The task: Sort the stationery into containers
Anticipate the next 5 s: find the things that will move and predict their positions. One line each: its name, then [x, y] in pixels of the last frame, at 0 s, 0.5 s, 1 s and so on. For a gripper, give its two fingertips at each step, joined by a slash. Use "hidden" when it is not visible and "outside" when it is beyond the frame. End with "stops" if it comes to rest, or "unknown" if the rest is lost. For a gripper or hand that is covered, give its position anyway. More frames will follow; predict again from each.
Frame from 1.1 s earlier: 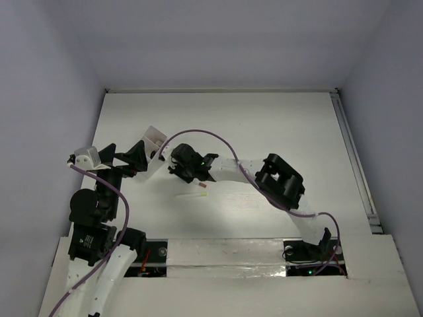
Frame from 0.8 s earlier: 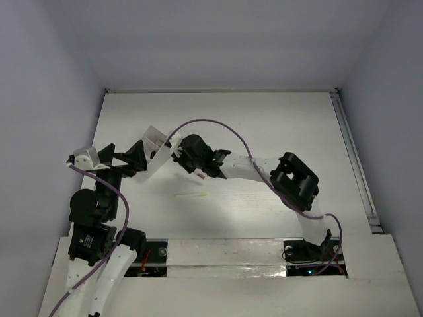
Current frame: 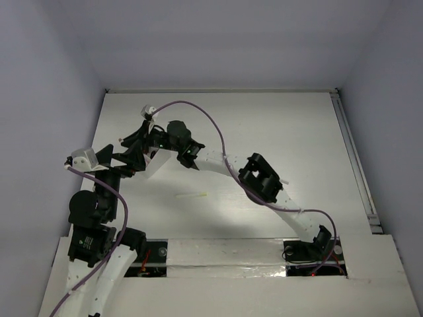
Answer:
white marker with yellow cap: [191, 195] [191, 195] [191, 195] [191, 195] [191, 195] [191, 195] [190, 195] [178, 187] [140, 154] [132, 152] [134, 153]
robot's right gripper: [122, 142]/[122, 141] [122, 141]/[122, 140] [126, 148]/[129, 145] [136, 158]/[141, 150] [166, 177]/[171, 168] [181, 198]/[186, 188] [181, 191]/[181, 191] [174, 183]/[174, 183] [130, 146]/[130, 146] [123, 145]/[123, 145] [126, 145]/[126, 145]

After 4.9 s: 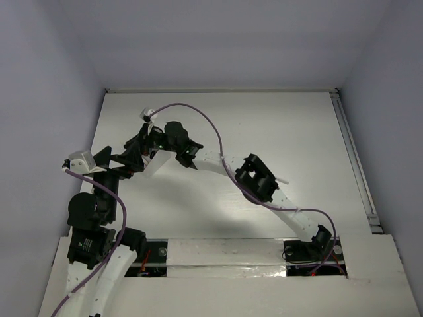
plain white pen: [274, 178] [274, 178] hidden [274, 178] [274, 177] [272, 177] [249, 172] [172, 156] [145, 146] [143, 147] [141, 157]
robot's left gripper: [110, 145]/[137, 140] [110, 145]/[137, 140] [112, 145]/[139, 142] [113, 149]/[139, 150] [110, 151]/[136, 153] [110, 151]/[136, 153] [113, 150]/[139, 151] [116, 147]/[143, 147] [117, 146]/[144, 144] stops
robot's right gripper: [125, 144]/[125, 144] [124, 149]/[129, 142] [156, 146]/[162, 139] [247, 154]/[257, 151] [264, 175]/[275, 170] [268, 173]/[269, 173] [246, 169]/[247, 168] [156, 148]/[157, 147] [140, 145]/[140, 144] [137, 146]/[138, 144] [136, 151]/[143, 139]

